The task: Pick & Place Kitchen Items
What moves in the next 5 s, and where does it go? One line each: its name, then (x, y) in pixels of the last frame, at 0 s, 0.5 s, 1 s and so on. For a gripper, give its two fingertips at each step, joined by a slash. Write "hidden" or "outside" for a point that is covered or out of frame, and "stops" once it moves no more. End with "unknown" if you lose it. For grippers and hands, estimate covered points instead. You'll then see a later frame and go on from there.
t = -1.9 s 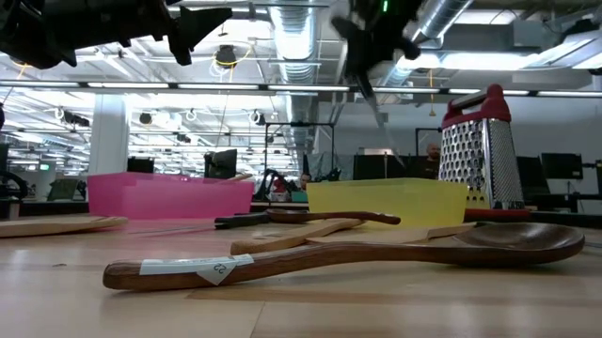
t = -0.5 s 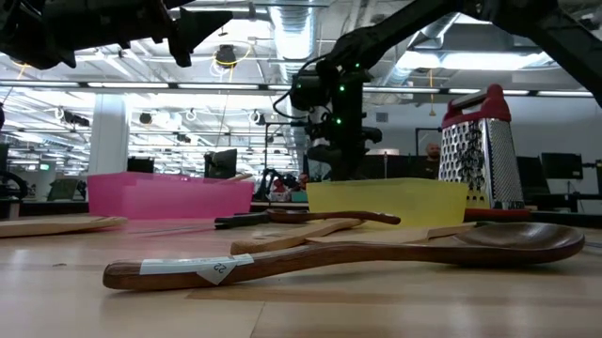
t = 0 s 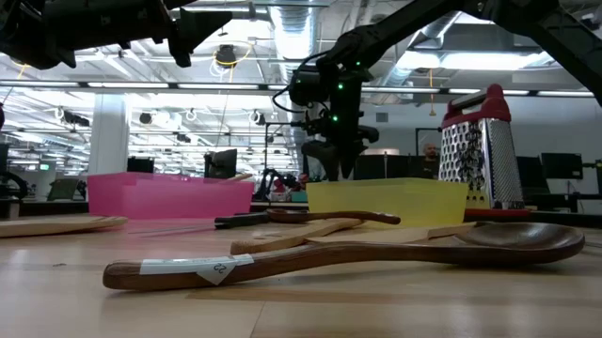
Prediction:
small dark wooden spoon: (329, 216) (329, 216) (329, 216) (329, 216) (329, 216) (329, 216) (329, 216) (329, 216) (329, 216) (324, 216) (324, 78)
black-handled knife: (209, 224) (209, 224) (209, 224) (209, 224) (209, 224) (209, 224) (209, 224) (209, 224) (209, 224) (195, 232) (185, 227)
thick-handled wooden spatula: (299, 236) (299, 236) (299, 236) (299, 236) (299, 236) (299, 236) (299, 236) (299, 236) (299, 236) (292, 236) (285, 235)
robot's left gripper: (231, 15)/outside (226, 82)/(220, 59) (188, 111)/(176, 89) (155, 147)/(153, 128) (153, 141)/(148, 119) (165, 40)/(149, 4) (166, 28)/outside (173, 47)/(164, 18) (177, 63)/(169, 37) stops
robot's right gripper: (333, 180)/(345, 174) (327, 114)/(341, 115) outside/(368, 11) (390, 33)/(414, 37) (404, 77)/(400, 71) (400, 38)/(399, 43) (387, 101)/(382, 110) (371, 186)/(375, 183) (326, 211)/(337, 205) (332, 222)/(334, 221) (319, 138)/(321, 139)

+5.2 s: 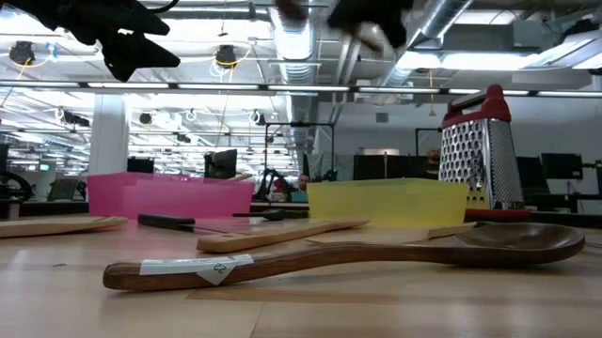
robot's left gripper: (178, 61)/(170, 34) (182, 58)/(175, 33) (184, 54)/(179, 27) (185, 53)/(179, 28) (186, 54)/(182, 30) (186, 55)/(183, 31) (190, 60)/(189, 39) stops
robot's right gripper: (324, 41)/(325, 43) outside outside outside outside outside outside outside outside outside outside/(573, 42)

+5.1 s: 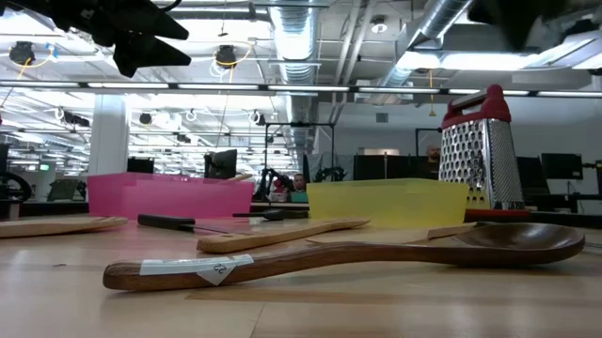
black-handled knife: (182, 224) (182, 224) (182, 224) (182, 224) (170, 224) (160, 223) stops
thick-handled wooden spatula: (282, 235) (282, 235) (282, 235) (282, 235) (266, 232) (256, 230) stops
flat light wooden spatula: (395, 236) (395, 236) (395, 236) (395, 236) (356, 233) (337, 233) stops
slim black-handled knife: (531, 233) (531, 233) (531, 233) (531, 233) (482, 218) (426, 139) hidden hidden hidden hidden (372, 24)
robot's right gripper: (560, 19)/(522, 53) (483, 132)/(499, 131) (489, 209)/(511, 204) (509, 246)/(528, 244) (470, 237)/(477, 237) (404, 161)/(411, 165) outside outside outside outside outside/(381, 1)

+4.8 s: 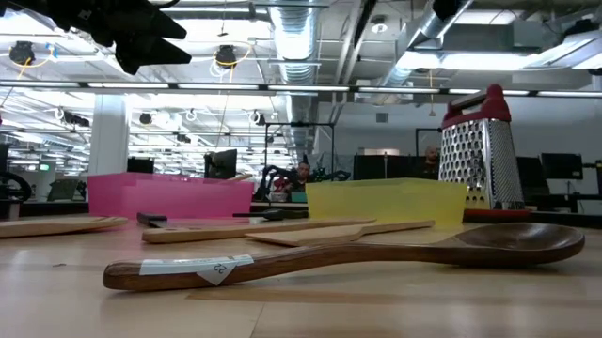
slim black-handled knife: (368, 9) (378, 47) (378, 89) (364, 160) hidden hidden hidden hidden hidden hidden hidden
robot's right gripper: outside (377, 12)/(382, 15) (363, 63)/(368, 64) (349, 147)/(353, 146) (357, 181)/(360, 179) (359, 186)/(363, 184) (359, 186)/(363, 184) (357, 185)/(361, 183) (354, 185)/(357, 182) (354, 196)/(357, 194) (350, 200)/(354, 198)

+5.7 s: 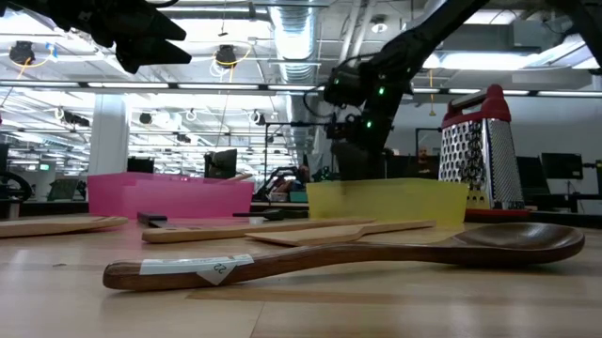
robot's left gripper: (190, 58)/(186, 39) (191, 67)/(187, 50) (148, 156)/(136, 141) (4, 182)/outside outside outside outside outside (18, 89)/(19, 53) (0, 171)/(5, 164) outside
robot's right gripper: (344, 196)/(353, 193) (354, 116)/(367, 121) (353, 67)/(364, 83) (346, 117)/(359, 128) (338, 113)/(352, 125) (341, 109)/(352, 122) stops

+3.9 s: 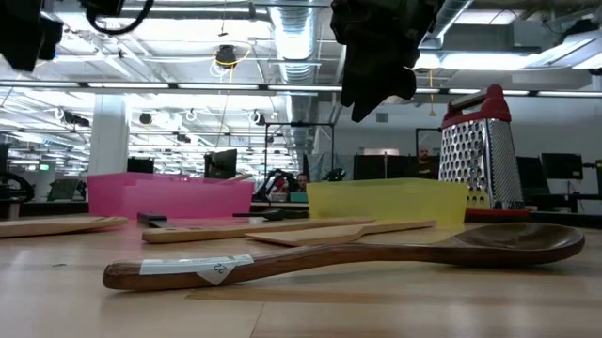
light wooden slotted spoon: (58, 225) (58, 225) (58, 225) (58, 225) (57, 224) (56, 224) (66, 205) (96, 108) (150, 6) hidden hidden
robot's left gripper: (25, 68)/(27, 27) outside/(2, 154) outside outside outside outside outside (46, 103)/(49, 95) outside outside outside
robot's right gripper: (344, 108)/(354, 122) (344, 108)/(354, 122) (344, 108)/(354, 122) (344, 108)/(354, 122) (345, 108)/(354, 122) (343, 107)/(353, 122) (343, 107)/(353, 122) (338, 104)/(348, 119) (330, 98)/(341, 115) (310, 85)/(323, 105) (308, 83)/(321, 103)

